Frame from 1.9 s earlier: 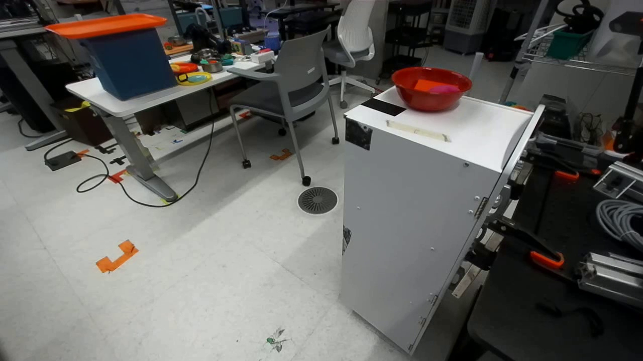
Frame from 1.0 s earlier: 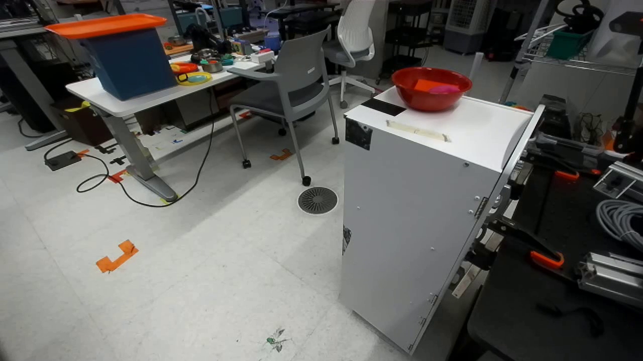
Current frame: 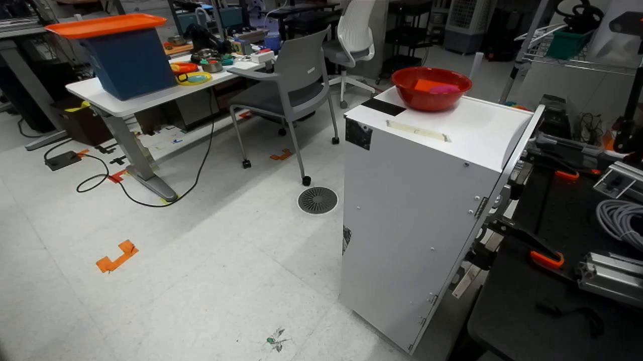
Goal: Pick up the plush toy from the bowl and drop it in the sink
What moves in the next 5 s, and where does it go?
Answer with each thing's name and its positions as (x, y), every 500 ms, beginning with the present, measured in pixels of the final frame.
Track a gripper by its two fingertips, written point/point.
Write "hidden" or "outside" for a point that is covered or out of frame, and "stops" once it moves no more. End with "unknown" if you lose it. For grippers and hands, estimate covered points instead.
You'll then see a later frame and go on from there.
black robot gripper: outside outside outside (479, 36)/(493, 22) (470, 59)/(484, 40) (463, 68)/(477, 48) (458, 70)/(472, 51) (451, 73)/(465, 54) (450, 74)/(464, 56) (451, 80)/(464, 61) (448, 82)/(462, 63)

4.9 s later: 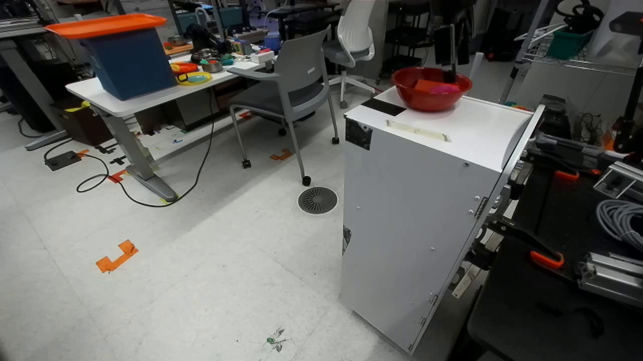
black robot gripper: (449, 82)/(463, 63) (444, 82)/(458, 63) (439, 83)/(453, 64) (436, 90)/(458, 70) (440, 90)/(458, 74) (444, 89)/(456, 78) (447, 87)/(453, 82) (447, 80)/(453, 76) (448, 61)/(457, 55) (443, 56)/(462, 44) (440, 66)/(467, 52)

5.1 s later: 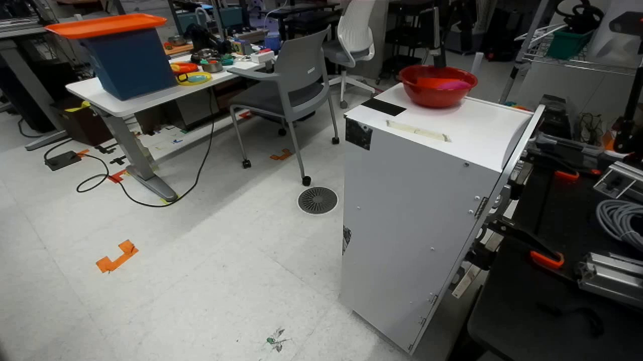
pink and green plush toy: (446, 89) (446, 89) (446, 89) (446, 89) (447, 89) (447, 87) (449, 79) (466, 52) (491, 34) (525, 25) (530, 28)
black robot gripper: (440, 67)/(467, 53) (439, 75)/(466, 61) (439, 82)/(465, 68) (440, 87)/(463, 75) (445, 88)/(457, 80) (448, 86)/(454, 81) (450, 77)/(457, 71) (467, 49)/(474, 43) (493, 30)/(500, 26) (526, 21)/(533, 17) (540, 19)/(549, 14)

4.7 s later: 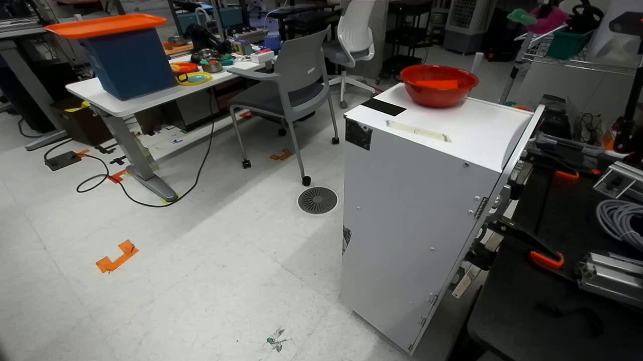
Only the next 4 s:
pink and green plush toy: (541, 21) (521, 33) (501, 46) hidden hidden hidden hidden hidden hidden
black robot gripper: (542, 17)/(549, 13) (538, 21)/(550, 14) (534, 26)/(552, 15) stops

